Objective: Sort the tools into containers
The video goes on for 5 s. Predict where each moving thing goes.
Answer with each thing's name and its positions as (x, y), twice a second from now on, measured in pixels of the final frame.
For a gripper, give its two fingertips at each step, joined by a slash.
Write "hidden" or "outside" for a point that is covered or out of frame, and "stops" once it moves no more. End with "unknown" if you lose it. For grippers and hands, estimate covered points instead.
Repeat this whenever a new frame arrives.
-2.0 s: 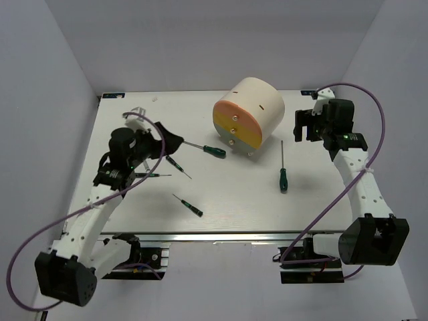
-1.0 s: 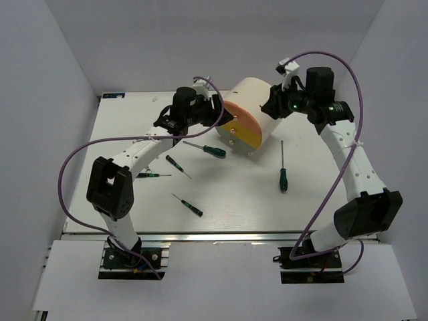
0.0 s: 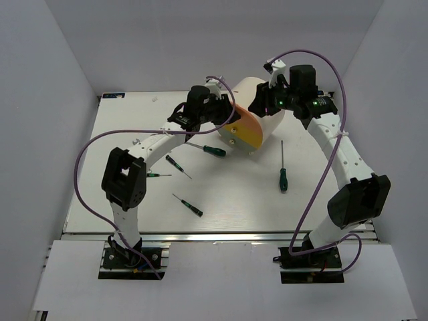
orange drawer: (242, 114) (241, 115) (235, 121) (233, 123) stops
small black-green precision screwdriver: (188, 205) (188, 205) (188, 205) (188, 205) (188, 205) (188, 205) (188, 205) (186, 206) (187, 204) (201, 183) (199, 127)
robot's left gripper: (235, 116)/(240, 116) (233, 118)/(237, 118) (224, 129)/(228, 129) (217, 130)/(229, 131) (189, 140)/(190, 140) (156, 169)/(171, 162) (134, 180)/(149, 170) (129, 185)/(144, 175) (133, 183)/(147, 175) (144, 182)/(150, 177) (136, 184)/(143, 169)
robot's right gripper: (249, 108)/(257, 104) (251, 107)/(259, 103) (252, 108)/(261, 104) (251, 112)/(264, 104) (268, 143)/(274, 137) (224, 205)/(224, 191) (181, 211)/(186, 199) (183, 214)/(188, 203) (188, 204)/(188, 204) (203, 185)/(204, 184) (206, 119)/(207, 118)

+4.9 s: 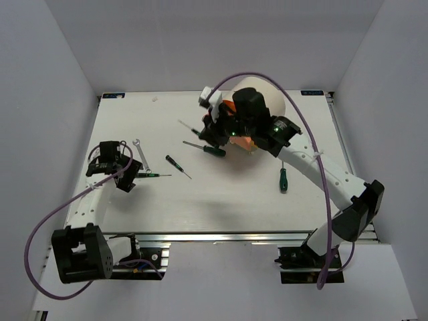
small black-green precision screwdriver: (195, 131) (220, 109) (233, 116) hidden hidden hidden hidden hidden hidden hidden hidden
small black-green precision screwdriver: (153, 175) (153, 175) (153, 175) (153, 175) (153, 176) (152, 180) (148, 191) (160, 167) (199, 113) (226, 103) (239, 116)
robot's left gripper: (135, 183)/(142, 169) (143, 182)/(148, 166) (146, 186)/(150, 171) (146, 180)/(149, 169) (146, 182)/(151, 173) (144, 184)/(151, 177) (144, 193)/(148, 189) (152, 179)/(152, 179) (199, 91)/(199, 91) (234, 107)/(234, 107) (232, 113)/(238, 104)
robot's right gripper: (200, 135)/(201, 134) (228, 101)/(229, 100) (230, 114)/(238, 104) (233, 117)/(243, 108) (235, 119)/(245, 110) (237, 120)/(247, 111) (237, 121)/(246, 112) (247, 117)/(252, 112) (251, 120)/(251, 120) (260, 119)/(260, 119) (255, 122)/(259, 118)

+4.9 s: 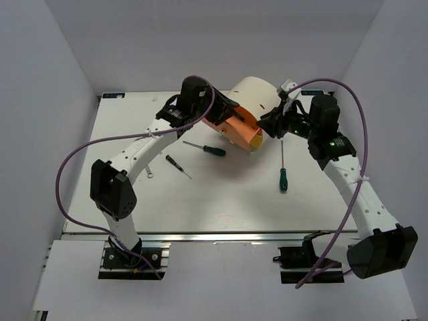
orange drawer: (233, 124) (233, 124) (233, 124) (233, 124) (233, 124) (233, 124) (233, 124) (233, 124) (233, 124) (235, 122) (239, 117)
small black-green precision screwdriver: (179, 167) (179, 167) (179, 167) (179, 167) (179, 168) (192, 125) (225, 102) hidden hidden hidden hidden
robot's left gripper: (232, 113)/(238, 104) (183, 86)/(184, 84) (129, 166)/(142, 155) (128, 176)/(140, 164) (131, 172)/(143, 161) (151, 150)/(162, 143) (179, 141)/(186, 137) (205, 145)/(211, 142) (212, 133)/(217, 131) (217, 128)/(222, 126) (224, 119)/(230, 117)
robot's right gripper: (256, 121)/(260, 117) (216, 150)/(216, 146) (177, 177)/(186, 165) (172, 168)/(181, 159) (178, 164)/(178, 164) (187, 117)/(187, 116) (223, 101)/(223, 100) (226, 118)/(232, 110) (248, 82)/(257, 77) (264, 84)/(275, 84) (265, 87)/(268, 87)

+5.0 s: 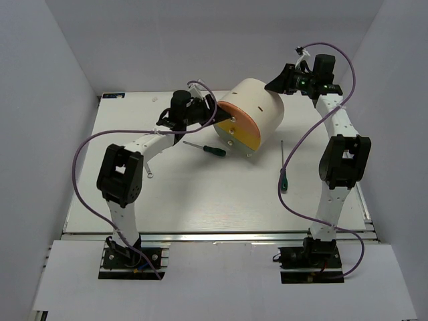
yellow drawer: (238, 128) (239, 127) (239, 127) (239, 127) (239, 127) (239, 127) (233, 131) (229, 135) stops
robot's left gripper: (225, 118)/(231, 116) (228, 122)/(232, 120) (227, 129)/(232, 127) (234, 135)/(238, 133) (233, 135)/(239, 132) (234, 132)/(237, 131) (227, 140)/(230, 139) (219, 148)/(223, 147) (214, 148)/(223, 146) (171, 145)/(176, 143) (165, 165)/(174, 158)
robot's right gripper: (265, 87)/(268, 87) (265, 87)/(270, 88) (265, 88)/(270, 88) (265, 88)/(270, 88) (265, 88)/(270, 89) (265, 88)/(271, 89) (265, 89)/(270, 89) (265, 89)/(271, 89) (267, 90)/(274, 90) (286, 90)/(296, 90) (287, 145)/(293, 139)

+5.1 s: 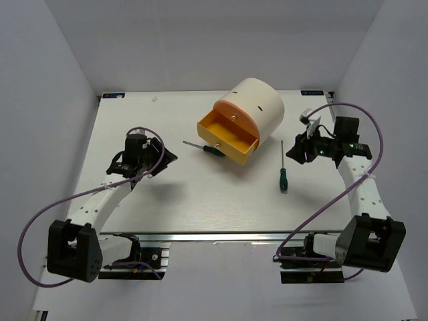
medium green-handled screwdriver: (205, 148) (205, 148) (205, 148) (205, 148) (202, 158) (192, 175) (195, 161) (214, 135) (231, 125) (235, 134) (235, 134)
robot's left gripper: (167, 164)/(176, 157) (184, 155)/(191, 144) (190, 152)/(195, 140) (193, 150)/(198, 139) (193, 157)/(194, 154) (182, 174)/(182, 174) (187, 147)/(187, 147) (207, 117)/(207, 117) (220, 118)/(224, 112) (215, 101)/(216, 99) (165, 120)/(175, 112)
robot's right gripper: (286, 154)/(292, 148) (275, 178)/(286, 172) (277, 175)/(288, 168) (276, 176)/(288, 169) (277, 175)/(289, 169) (276, 175)/(288, 169) (276, 175)/(288, 168) (276, 175)/(287, 169) (277, 176)/(289, 169) (279, 175)/(292, 171) (280, 176)/(294, 176)

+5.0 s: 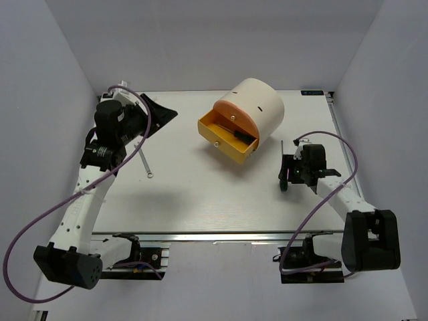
long green-handled screwdriver: (283, 167) (283, 167) (285, 167) (283, 152) (244, 144) (233, 131) (234, 137) (234, 134) stops
robot's left gripper: (165, 120)/(175, 112) (162, 130)/(173, 121) (161, 135)/(173, 126) (159, 136)/(170, 128) (158, 136)/(170, 128) (157, 141)/(168, 133) (160, 149)/(171, 141) (162, 149)/(173, 142) (161, 150)/(171, 142) stops
robot's right gripper: (280, 176)/(294, 176) (278, 173)/(289, 174) (285, 173)/(289, 173) (283, 160)/(286, 160) (248, 161)/(250, 158) (233, 130)/(237, 129) (236, 143)/(240, 142) (235, 139)/(239, 138) (234, 137)/(238, 135) (238, 135)/(242, 133) (235, 133)/(239, 131)

